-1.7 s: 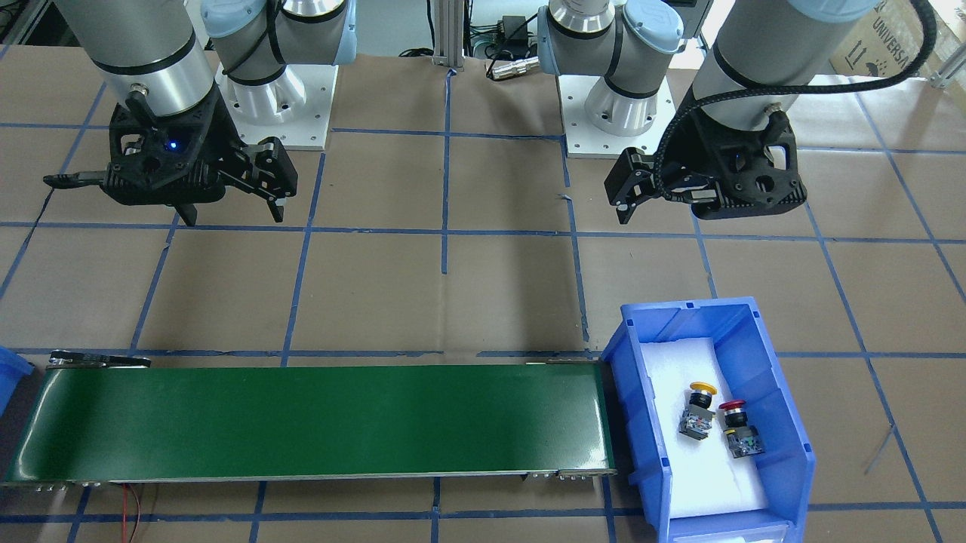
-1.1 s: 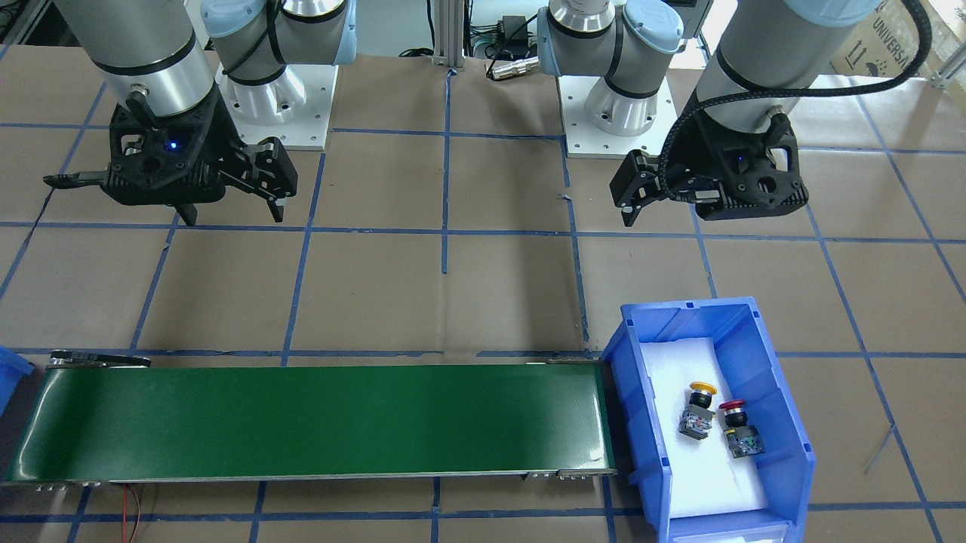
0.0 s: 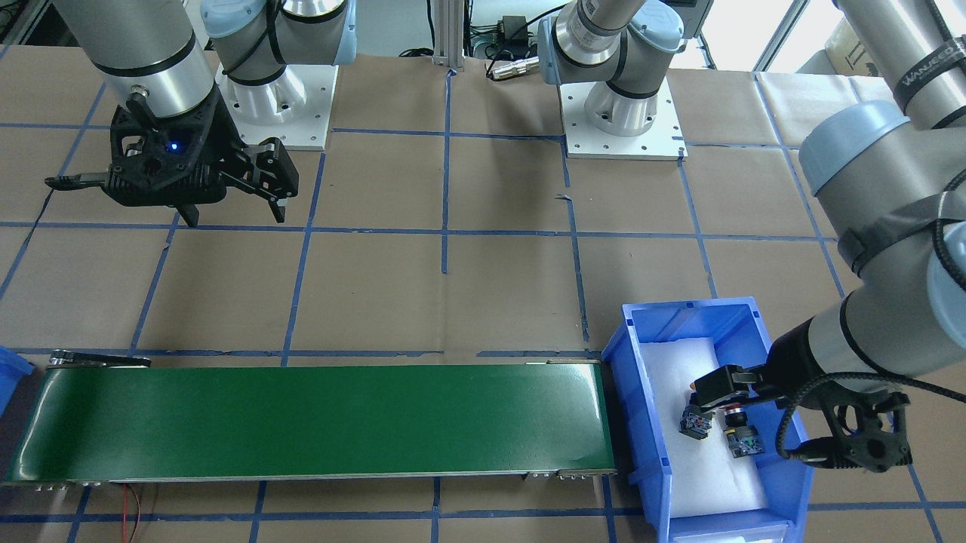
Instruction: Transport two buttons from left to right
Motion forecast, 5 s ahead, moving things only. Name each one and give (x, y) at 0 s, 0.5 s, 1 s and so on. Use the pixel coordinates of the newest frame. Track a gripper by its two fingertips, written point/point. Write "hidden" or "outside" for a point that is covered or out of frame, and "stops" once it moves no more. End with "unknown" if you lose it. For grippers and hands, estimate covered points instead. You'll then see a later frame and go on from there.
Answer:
robot's left gripper: (772, 401)/(703, 403) (752, 430)/(686, 419) (751, 445)/(687, 425) (736, 446)/(679, 426) (723, 438)/(669, 416) (714, 432)/(664, 412) (701, 428)/(677, 418) (729, 409)/(702, 399) (733, 357)/(701, 350) (624, 386)/(594, 383) (527, 414)/(499, 413)

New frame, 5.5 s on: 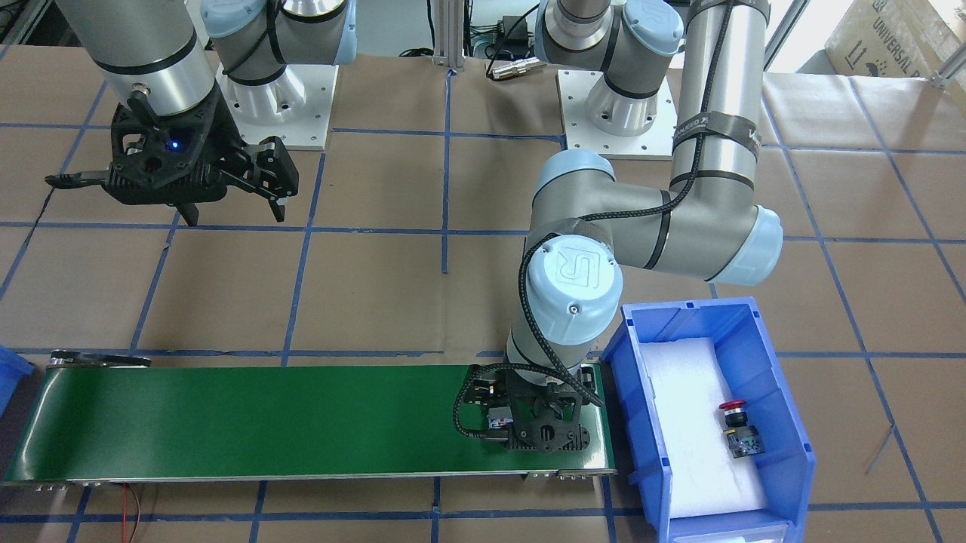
yellow-capped push button: (500, 409) (491, 409) (483, 410) (474, 410) (465, 410) (456, 410) (447, 410) (437, 410) (428, 410) (420, 410) (410, 411)
robot's left gripper: (552, 407)/(492, 406) (696, 410)/(626, 398) (775, 417)/(706, 380) (767, 425)/(705, 375) (759, 420)/(699, 370) (728, 373)/(676, 323) (742, 405)/(691, 351) (744, 427)/(705, 366) (738, 444)/(710, 379) (745, 445)/(723, 382) (749, 446)/(729, 385)

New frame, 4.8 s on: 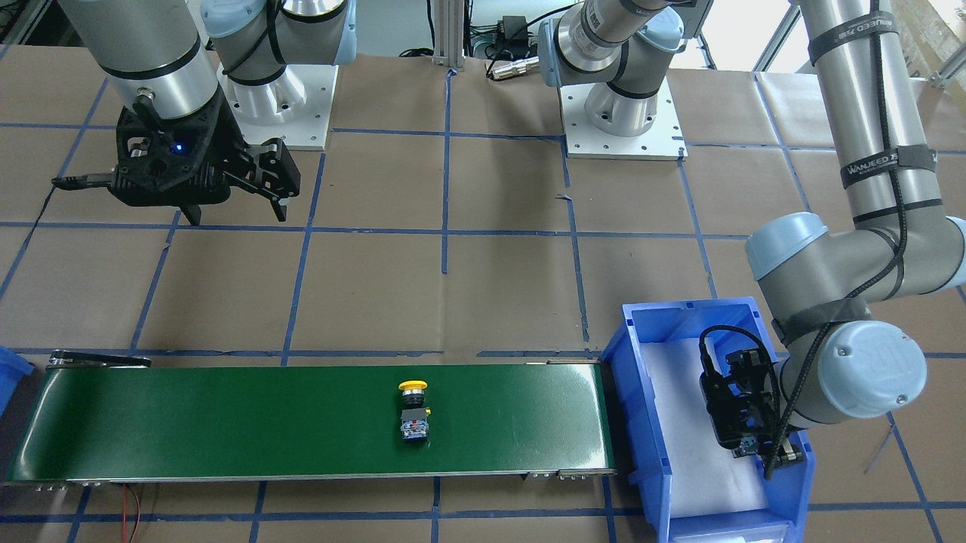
yellow-capped push button: (414, 410) (405, 411) (396, 411) (387, 412) (377, 412) (367, 412) (358, 412) (349, 412) (340, 412) (332, 413) (323, 413)
robot's left gripper: (748, 445)/(728, 384) (750, 450)/(729, 389) (747, 461)/(726, 401) (742, 458)/(722, 399) (738, 456)/(718, 397) (737, 455)/(719, 400) (740, 455)/(723, 405) (747, 457)/(728, 405) (752, 444)/(730, 393) (714, 415)/(687, 364) (665, 403)/(631, 355)

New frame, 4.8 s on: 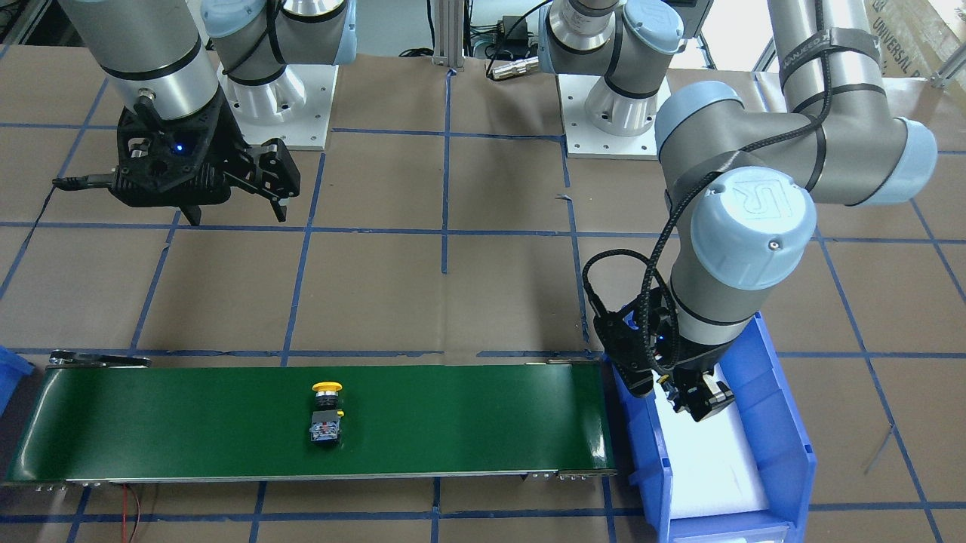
yellow-capped push button: (326, 413) (318, 413) (309, 413) (300, 413) (290, 413) (280, 411) (270, 409) (260, 406) hidden hidden hidden
red-capped push button: hidden hidden hidden hidden hidden hidden hidden (527, 436) (518, 436) (508, 436) (498, 436)
robot's left gripper: (680, 404)/(649, 354) (641, 405)/(605, 358) (624, 415)/(587, 371) (596, 450)/(559, 407) (589, 449)/(544, 396) (611, 424)/(564, 371) (680, 361)/(619, 315) (708, 251)/(633, 231) (723, 220)/(645, 206) (736, 214)/(657, 202) (733, 199)/(654, 188)
robot's right gripper: (282, 218)/(204, 222) (282, 219)/(205, 223) (280, 266)/(203, 274) (277, 346)/(202, 355) (279, 424)/(205, 433) (296, 445)/(227, 454) (294, 436)/(238, 444) (280, 417)/(251, 422) (206, 428)/(175, 436) (57, 434)/(21, 443) outside

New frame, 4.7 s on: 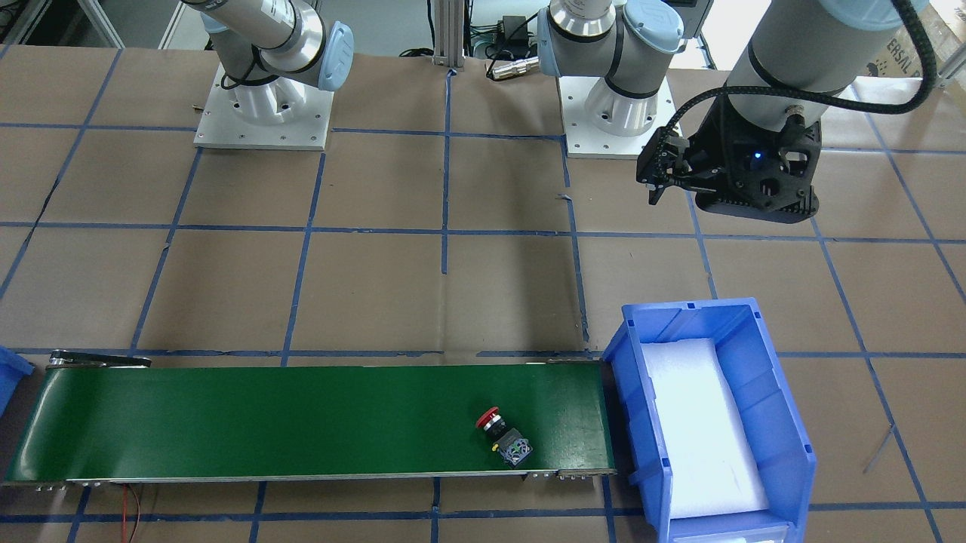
red-capped push button: (504, 436) (494, 437) (485, 437) (475, 437) (464, 437) (454, 437) (444, 437) (435, 438) (425, 438) (416, 439) (406, 439)
robot's left gripper: (733, 210)/(655, 199) (740, 195)/(660, 185) (740, 189)/(660, 178) (759, 176)/(682, 170) (766, 188)/(691, 187) (730, 216)/(657, 215) (728, 225)/(652, 219) (731, 231)/(654, 223) (732, 227)/(655, 219) (725, 222)/(650, 213) (720, 219)/(645, 211)

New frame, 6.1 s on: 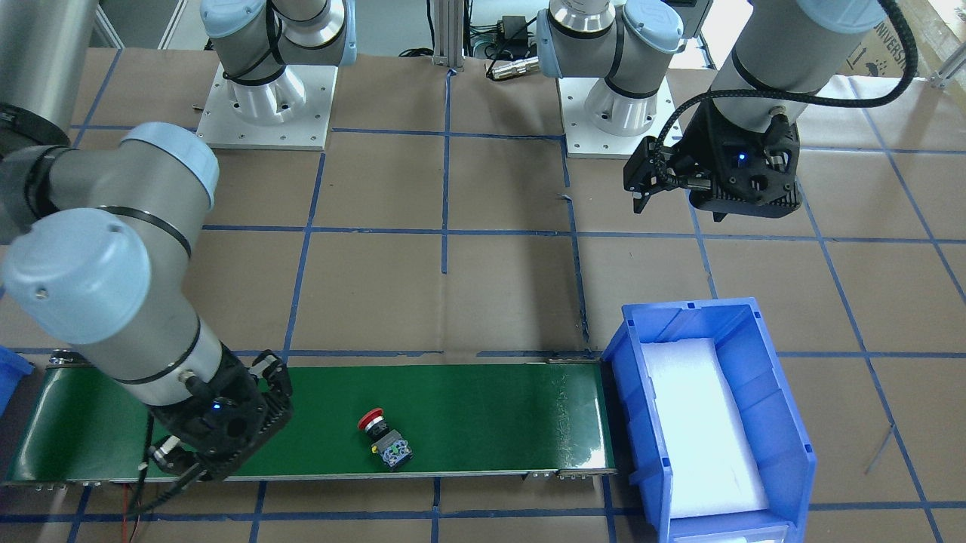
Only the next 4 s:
robot's left gripper: (710, 217)/(638, 209) (715, 225)/(642, 218) (720, 226)/(646, 219) (724, 223)/(650, 216) (726, 225)/(651, 218) (726, 227)/(651, 220) stops
robot's right gripper: (276, 423)/(233, 461) (356, 449)/(323, 488) (380, 449)/(350, 489) (373, 426)/(346, 464) (359, 413)/(331, 451) (353, 410)/(328, 442) (351, 411)/(327, 443) (341, 419)/(327, 437) (318, 414)/(310, 424)

